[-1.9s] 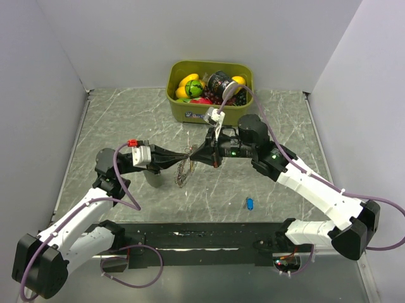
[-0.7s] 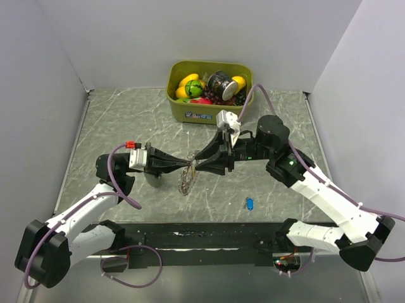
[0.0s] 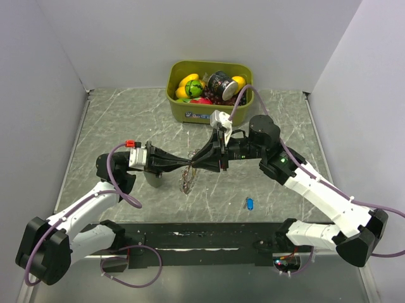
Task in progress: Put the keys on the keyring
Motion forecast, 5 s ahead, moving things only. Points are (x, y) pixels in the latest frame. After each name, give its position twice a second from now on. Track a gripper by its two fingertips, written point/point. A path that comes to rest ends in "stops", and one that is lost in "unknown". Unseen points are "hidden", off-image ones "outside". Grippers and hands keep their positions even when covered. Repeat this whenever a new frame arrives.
large metal keyring: (189, 173) (189, 173) (190, 170) (190, 172) (190, 173) (191, 172) (200, 184) (215, 197) (216, 199) (216, 200) (213, 196)
key with yellow tag: (194, 170) (194, 169) (194, 168) (194, 169) (194, 169) (195, 169) (201, 183) (207, 193) (207, 194) (206, 195) (206, 191)
key with red tag: (185, 184) (186, 185) (190, 182) (190, 183) (190, 184) (189, 183) (198, 193) (200, 202) (198, 203) (196, 204) (199, 199)
robot's left gripper: (191, 162)/(191, 162) (191, 161)/(191, 161) (191, 159)/(191, 159) (191, 161)/(191, 161) (191, 161)/(191, 161) (193, 160)/(193, 160) (200, 175)/(200, 175) (202, 187)/(202, 187) (202, 188)/(202, 188) (201, 189)/(201, 189) (201, 180)/(201, 180)
robot's right gripper: (191, 165)/(191, 159) (191, 161)/(191, 161) (192, 158)/(192, 158) (192, 154)/(198, 143) (191, 155)/(198, 144) (195, 157)/(202, 147) (203, 173)/(209, 164) (204, 176)/(207, 170) (203, 182)/(205, 178) (203, 186)/(206, 183) (201, 181)/(204, 178)

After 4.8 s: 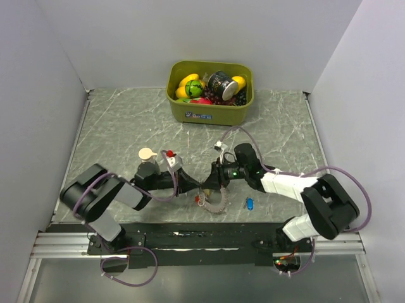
large metal keyring: (214, 198) (210, 194) (208, 192) (203, 190) (194, 186) (192, 186) (194, 187) (194, 187) (196, 189) (201, 191) (200, 191)
key with yellow tag: (206, 192) (206, 189) (205, 188) (203, 188) (200, 188) (198, 189) (200, 189) (202, 189) stops
key with red tag: (198, 199) (201, 198) (202, 197) (198, 196) (192, 193) (192, 194) (194, 194) (194, 195) (196, 196) (202, 198) (199, 197)
key with black head: hidden hidden (205, 202) (201, 201) (196, 197) (194, 197) (195, 199) (195, 200) (198, 201) (203, 203) (201, 203)
robot's left gripper: (201, 185)/(201, 185) (202, 173)/(202, 173) (202, 183)/(202, 183) (200, 181)/(200, 181) (201, 182)/(201, 182) stops
robot's right gripper: (202, 186)/(205, 183) (205, 166)/(212, 160) (206, 168)/(214, 165) (206, 169)/(214, 167) (206, 178)/(211, 175) (204, 182)/(206, 178) (201, 185)/(203, 181) (201, 182)/(201, 182) (200, 182)/(201, 180) (199, 183)/(200, 180) (200, 185)/(201, 184)

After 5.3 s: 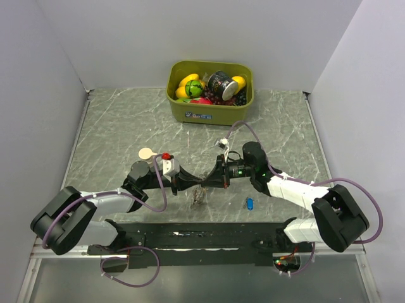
large metal keyring: (199, 191) (200, 190) (201, 188) (203, 186) (205, 184) (205, 185) (207, 185) (206, 184) (205, 184) stops
key with yellow tag: (203, 190) (203, 188) (204, 186) (206, 184) (210, 184) (210, 183) (210, 183) (210, 183) stops
key with red tag: (197, 197) (198, 196) (200, 195) (199, 194) (199, 192) (201, 194) (204, 194) (203, 192) (201, 191) (201, 190) (202, 187)
key with black head: (198, 202) (198, 201) (201, 200) (200, 198) (198, 195) (200, 197) (204, 198) (202, 196) (200, 195) (200, 194) (203, 193)
robot's left gripper: (202, 182)/(202, 182) (200, 181)/(201, 184) (202, 176)/(202, 181) (198, 177)/(197, 183) (200, 171)/(199, 178) (204, 169)/(203, 175) (208, 167)/(207, 172) (207, 171)/(206, 174) stops
robot's right gripper: (201, 184)/(201, 184) (201, 185)/(201, 185) (202, 182)/(202, 182) (206, 174)/(206, 174) stops

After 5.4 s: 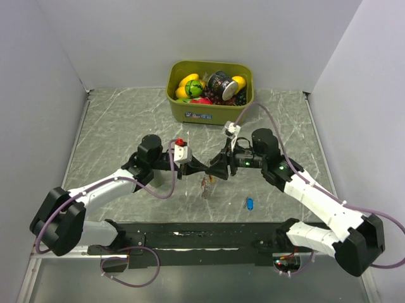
key with yellow tag: (211, 178) (212, 172) (213, 173) (212, 174) (212, 173) (209, 175) (211, 172) (211, 171) (211, 170) (211, 170) (209, 174)
robot's right gripper: (205, 171)/(210, 162) (215, 162)/(217, 155) (215, 166)/(216, 160) (213, 168)/(214, 163) (212, 169)/(212, 169) (210, 170)/(210, 170) (214, 173)/(217, 164) (213, 154)/(218, 148) (208, 158)/(212, 152) (211, 154)/(211, 154) (208, 163)/(215, 157)

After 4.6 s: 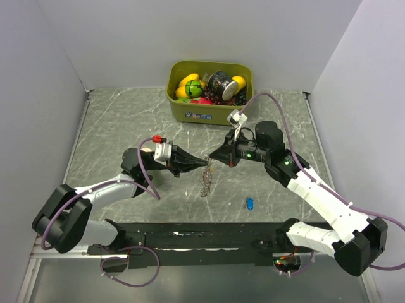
large metal keyring: (207, 176) (204, 179) (203, 188) (206, 188) (213, 186) (219, 199) stops
key with yellow tag: (211, 170) (208, 176) (206, 182) (208, 185) (214, 187) (202, 196) stops
key with red tag: (204, 184) (199, 187) (200, 196) (202, 193) (208, 195) (199, 205) stops
key with black head: (204, 192) (200, 194) (201, 204) (204, 200) (209, 199) (218, 211) (215, 210) stops
robot's left gripper: (207, 163)/(207, 163) (204, 171)/(204, 171) (203, 175)/(203, 175) (206, 177)/(206, 177) (213, 177)/(213, 177) (198, 193)/(198, 193) (197, 192)/(198, 193) (191, 177)/(201, 191) (186, 127)/(202, 142) (171, 121)/(193, 124) (179, 131)/(199, 134)
robot's right gripper: (210, 155)/(210, 155) (209, 163)/(216, 157) (210, 166)/(220, 158) (211, 167)/(224, 158) (215, 164)/(229, 156) (213, 169)/(227, 161) (213, 174)/(227, 168) (214, 173)/(230, 169) (210, 172)/(228, 170) (208, 175)/(221, 175) (209, 178)/(218, 179)

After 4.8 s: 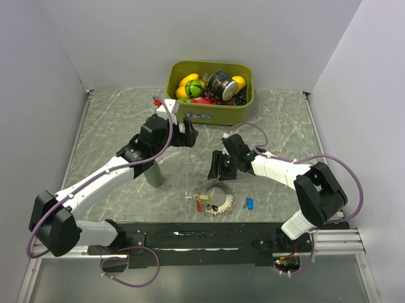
large metal keyring: (216, 198) (216, 198) (216, 198) (217, 196) (220, 193) (212, 177) (214, 173) (208, 180) (210, 185) (208, 186) (211, 184)
key with yellow tag: (199, 198) (199, 198) (199, 197) (201, 198) (201, 195) (192, 191) stops
key with red tag: (200, 206) (200, 206) (200, 206) (200, 206) (199, 202) (199, 197) (217, 192) (205, 200) (209, 210) (205, 209) (210, 208)
key with black head: (214, 208) (214, 208) (214, 208) (215, 207) (216, 205) (209, 191) (220, 192) (207, 200) (211, 210) (207, 211) (213, 207)
robot's left gripper: (176, 129)/(197, 132) (180, 132)/(200, 136) (182, 134)/(202, 138) (184, 135)/(203, 139) (183, 134)/(202, 139) (188, 135)/(203, 149) (197, 145)/(205, 165) (201, 156)/(202, 175) (207, 161)/(206, 170) (210, 166)/(209, 170) (210, 170)/(210, 173)
robot's right gripper: (208, 178)/(219, 179) (211, 179)/(219, 182) (212, 180)/(219, 182) (215, 179)/(215, 179) (218, 175)/(218, 175) (211, 163)/(211, 163) (211, 158)/(211, 158) (208, 169)/(208, 169) stops

